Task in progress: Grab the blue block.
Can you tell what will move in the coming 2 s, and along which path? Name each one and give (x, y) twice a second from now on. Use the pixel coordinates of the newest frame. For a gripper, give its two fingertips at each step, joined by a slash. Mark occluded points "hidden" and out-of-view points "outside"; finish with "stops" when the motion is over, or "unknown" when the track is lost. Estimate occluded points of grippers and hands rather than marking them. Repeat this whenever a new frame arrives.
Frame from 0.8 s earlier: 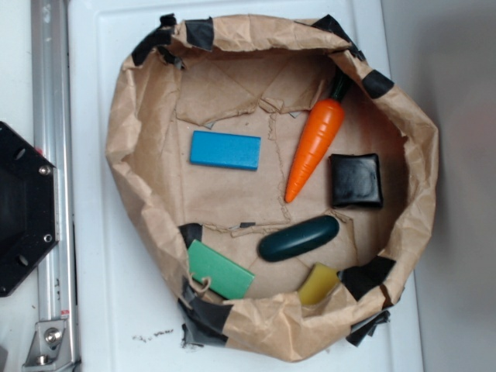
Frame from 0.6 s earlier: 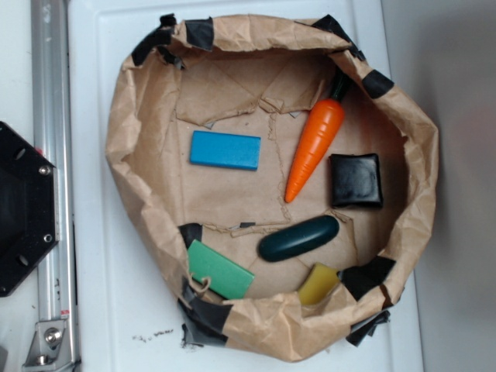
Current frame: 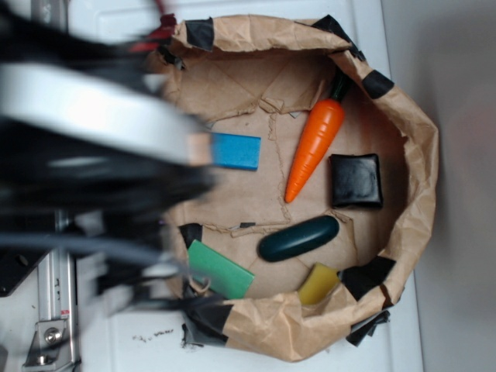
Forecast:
blue block: (225, 150) (225, 149) (227, 145) (234, 140) (241, 134)
robot's right gripper: (142, 114)/(151, 220) (279, 115)/(268, 189) (235, 92)/(221, 156) (244, 92)/(240, 146) (242, 92)/(239, 145)

